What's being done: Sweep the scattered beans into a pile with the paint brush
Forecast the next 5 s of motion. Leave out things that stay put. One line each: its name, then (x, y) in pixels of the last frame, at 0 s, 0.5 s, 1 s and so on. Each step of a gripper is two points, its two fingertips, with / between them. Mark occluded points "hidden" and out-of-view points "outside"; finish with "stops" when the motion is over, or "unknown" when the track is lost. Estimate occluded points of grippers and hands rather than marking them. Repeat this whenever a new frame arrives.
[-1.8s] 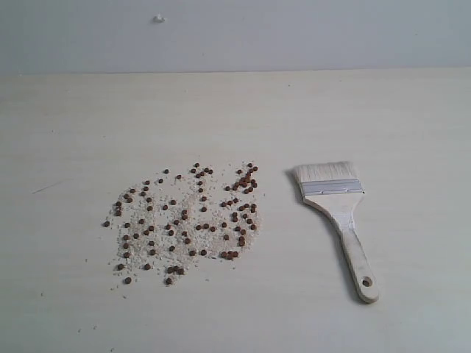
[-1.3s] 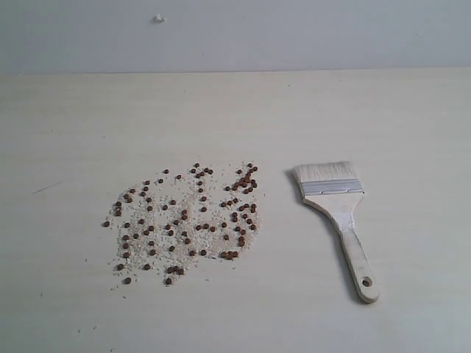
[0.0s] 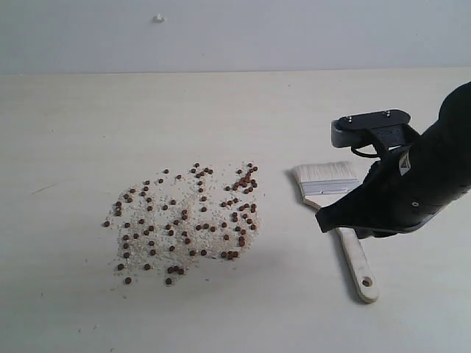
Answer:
wooden paint brush: (340, 216) (340, 216) (340, 216) (341, 216) (340, 217) (339, 218) (335, 199) (329, 175) (323, 151) (322, 146) (322, 145)
robot's left gripper: outside outside outside outside outside outside outside outside outside (69, 71)/(77, 78) (237, 126)/(256, 160)
robot's right gripper: (356, 233)/(358, 232) (346, 265)/(380, 260) (330, 271)/(368, 269) (346, 271)/(369, 268) (349, 274)/(371, 269) (348, 275)/(377, 267) (352, 274)/(374, 268) (347, 206)/(368, 198) (334, 139)/(355, 129) (333, 131)/(354, 122) (329, 126)/(350, 117)

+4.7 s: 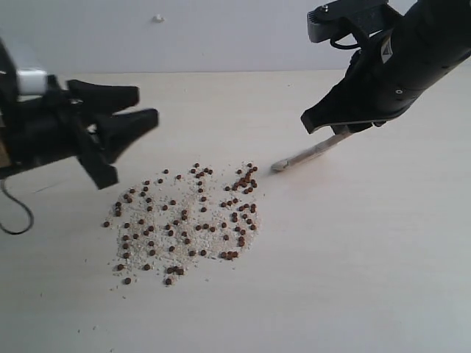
wooden paint brush: (322, 146) (322, 144) (322, 142) (322, 141) (325, 142) (274, 104) (230, 85) (216, 99) (221, 108) (234, 113) (238, 115)
robot's left gripper: (150, 95)/(170, 122) (273, 121)/(294, 154) (298, 134)/(319, 166) (304, 132)/(320, 157) (316, 152)/(320, 160) (274, 98)/(277, 105) (212, 120)/(212, 126) (211, 115)/(211, 121) (222, 120)/(222, 127) (230, 125)/(230, 131) (236, 128)/(236, 134)
robot's right gripper: (332, 130)/(353, 120) (328, 126)/(350, 117) (325, 122)/(346, 113) (323, 119)/(344, 110) (314, 105)/(342, 94) (323, 13)/outside (210, 68)/(244, 28) (219, 63)/(239, 37) (214, 80)/(233, 57) (213, 76)/(230, 55) (215, 76)/(231, 57)

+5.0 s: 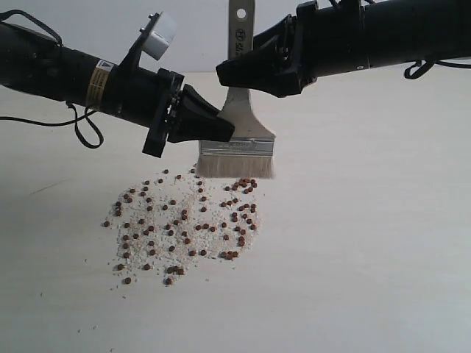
wooden paint brush: (238, 115) (240, 118) (242, 118) (251, 117) (284, 86) (305, 64) (285, 68) (272, 72) (291, 69) (281, 104) (257, 143)
robot's left gripper: (236, 128)/(236, 134) (239, 129)/(239, 136) (238, 129)/(238, 136) (239, 114)/(239, 151) (170, 91)/(170, 91) (83, 46)/(83, 46) outside outside outside stops
robot's right gripper: (215, 76)/(231, 57) (220, 76)/(233, 63) (225, 74)/(230, 69) (232, 72)/(236, 68) (262, 24)/(268, 21) (294, 10)/(301, 7) (262, 19)/(271, 14) (230, 30)/(239, 25) (278, 24)/(286, 18) (257, 96)/(264, 90) (240, 115)/(247, 110)

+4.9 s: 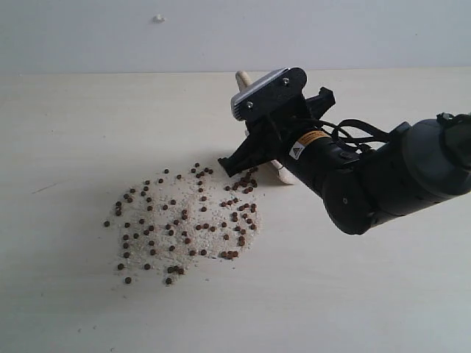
wooden paint brush: (265, 140) (223, 155) (208, 126) (186, 114) (167, 140) (155, 162) (127, 152) (132, 165) (136, 170) (122, 160) (107, 171)
brown beans and white grains: (184, 221) (181, 224) (180, 225) (180, 225) (180, 228) (180, 232) (180, 233) (180, 233) (181, 236) stops
robot's right gripper: (242, 114)/(249, 109) (208, 125)/(215, 121) (181, 102)/(189, 97) (156, 82)/(161, 73) (142, 155)/(143, 147) (129, 142)/(130, 133) (105, 135)/(103, 125) (113, 154)/(110, 145) (115, 156)/(114, 149) (108, 131)/(106, 124) (68, 194)/(63, 184)

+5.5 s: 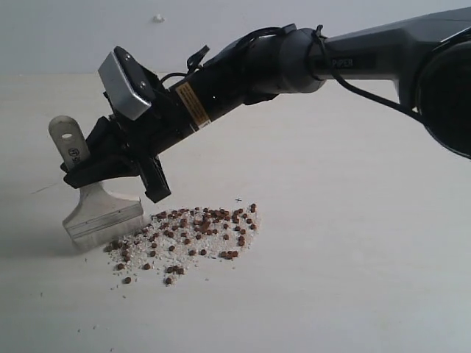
wooden paint brush: (96, 199) (99, 113) hidden hidden hidden (121, 215) hidden (70, 165) (131, 160) (149, 152) (134, 158)
brown beans and white grains: (184, 238) (184, 238) hidden hidden (186, 238) (197, 238) hidden (199, 233) (206, 232) (211, 230) (212, 229)
robot's right gripper: (67, 181)/(64, 172) (51, 70)/(55, 64) (88, 105)/(98, 102) (26, 193)/(39, 189) (46, 193)/(58, 189) (107, 175)/(117, 172) (148, 154)/(157, 151) (58, 126)/(69, 123) (129, 129)/(139, 128) (144, 123)/(153, 122) (123, 31)/(135, 29)

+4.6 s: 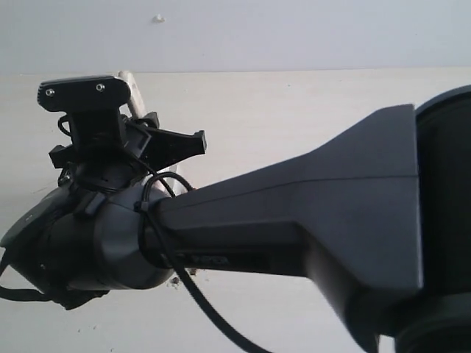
wooden paint brush: (149, 151) (131, 160) (123, 199) (151, 249) (185, 224) (197, 167) (267, 130) (250, 164) (223, 176) (197, 167) (191, 147)
robot's right gripper: (142, 117)/(151, 116) (108, 33)/(119, 29) (85, 192)/(92, 183) (130, 220)/(136, 212) (170, 184)/(174, 178) (158, 121)/(163, 116) (284, 67)/(295, 64) (241, 149)/(251, 147) (211, 145)/(220, 144) (186, 138)/(196, 137) (196, 137)/(206, 135)

